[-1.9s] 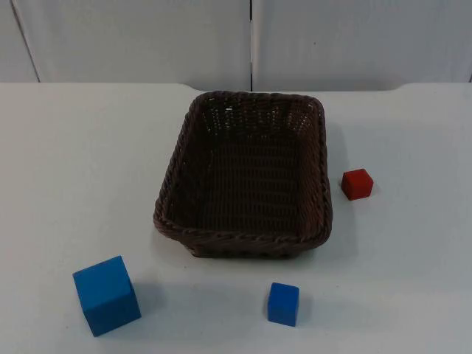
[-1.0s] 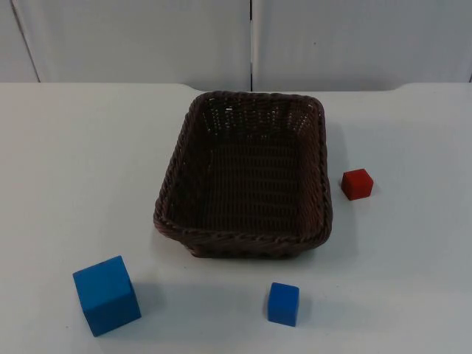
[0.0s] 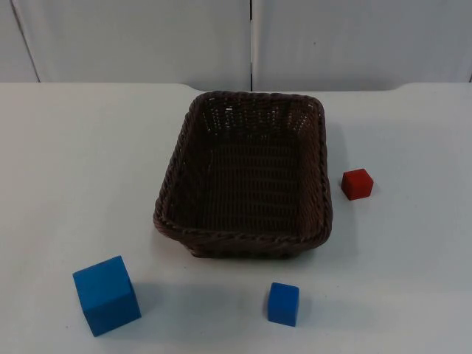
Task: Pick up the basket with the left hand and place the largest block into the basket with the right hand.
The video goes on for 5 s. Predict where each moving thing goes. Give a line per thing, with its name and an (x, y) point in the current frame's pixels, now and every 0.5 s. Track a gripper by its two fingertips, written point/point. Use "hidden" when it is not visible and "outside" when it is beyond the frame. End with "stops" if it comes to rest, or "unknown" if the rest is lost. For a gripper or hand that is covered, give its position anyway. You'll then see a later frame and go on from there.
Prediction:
brown wicker basket: (245, 174) (245, 174) (245, 174) (245, 174) (245, 174) (245, 174) (245, 174) (245, 174) (245, 174) (241, 180) (235, 113)
left black gripper: outside (0, 37)/(24, 27) (0, 36)/(51, 24) (22, 50)/(93, 36) (77, 85)/(153, 70) (124, 116)/(201, 108) (150, 140)/(221, 134) (155, 161)/(222, 153) (157, 189)/(221, 181) (181, 190)/(196, 190) (173, 124)/(188, 124)

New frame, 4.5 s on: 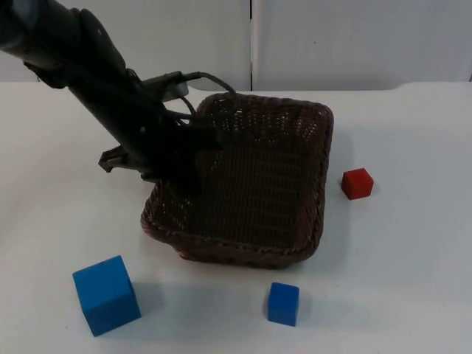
brown wicker basket: (241, 180) (235, 113) (228, 46) (226, 15) (226, 12) stops
left black gripper: (181, 190)/(196, 190) (173, 124)/(188, 124) (164, 58)/(180, 58) (161, 27)/(177, 27) (161, 23)/(178, 23) stops

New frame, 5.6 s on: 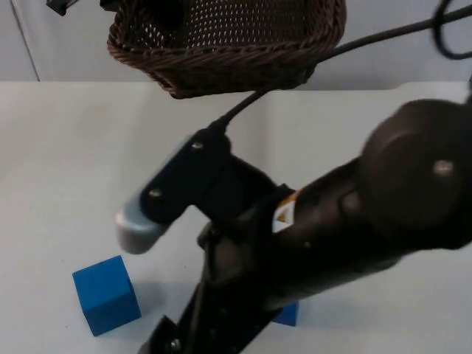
large blue cube: (107, 296) (107, 296) (107, 296) (107, 296) (107, 296) (106, 296) (115, 300) (130, 305) hidden hidden (347, 285)
right black gripper: (140, 353)/(203, 269) (90, 353)/(144, 288) (69, 353)/(123, 288) (69, 345)/(117, 266) (94, 338)/(132, 263) (91, 333)/(121, 270) (108, 328)/(126, 281) (139, 337)/(162, 293) (184, 348)/(215, 313) (239, 340)/(284, 306) (312, 306)/(376, 258)

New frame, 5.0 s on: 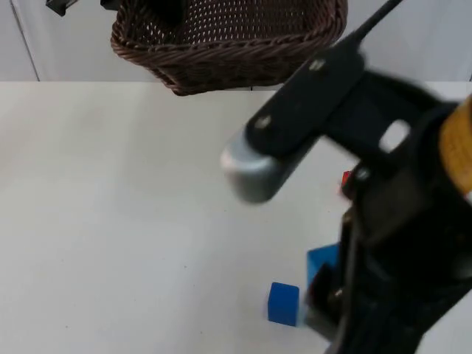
brown wicker basket: (229, 5) (230, 7) (230, 7) (230, 7) (229, 8) (225, 12) (223, 15) (221, 22) (220, 33) (219, 34) (218, 37)
large blue cube: (347, 285) (429, 198) (471, 114) hidden hidden hidden hidden hidden (252, 1) (250, 4) (248, 10)
left black gripper: (162, 21)/(179, 21) (162, 24)/(179, 23) (162, 24)/(179, 24) (162, 25)/(179, 24) (162, 26)/(178, 25) (158, 28)/(175, 27) (157, 30)/(174, 29) (157, 40)/(174, 39) (158, 55)/(174, 54) stops
right black gripper: (312, 306)/(376, 258) (383, 208)/(461, 173) outside outside outside outside outside outside outside outside outside

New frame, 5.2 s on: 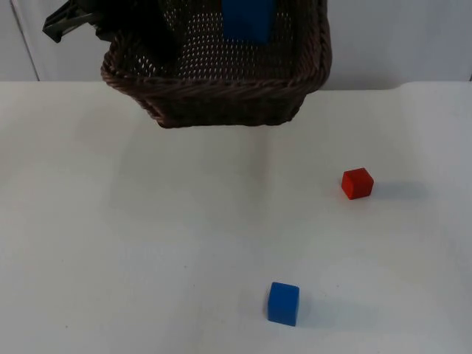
brown wicker basket: (218, 38) (213, 43) (218, 108) (239, 139) (241, 159) (241, 169) stops
large blue cube: (248, 13) (244, 18) (237, 85) (257, 118) (257, 138) (257, 148) stops
left black gripper: (156, 58)/(173, 57) (152, 60)/(169, 60) (155, 128)/(170, 127) (175, 156)/(191, 155) (175, 174)/(199, 172) (163, 175)/(217, 162) (157, 128)/(223, 110) (142, 109)/(213, 90) (118, 85)/(196, 69) (84, 40)/(175, 31) (45, 13)/(141, 6)

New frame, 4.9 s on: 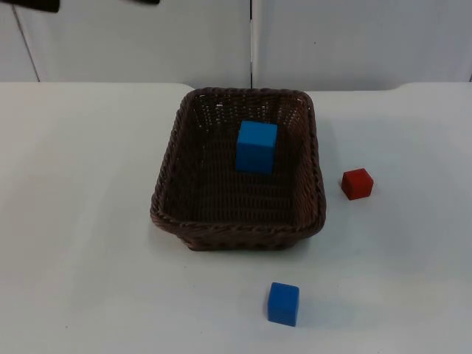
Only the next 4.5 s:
left black gripper: (57, 4)/(157, 0) (0, 48)/(77, 31) outside outside outside outside outside outside outside outside

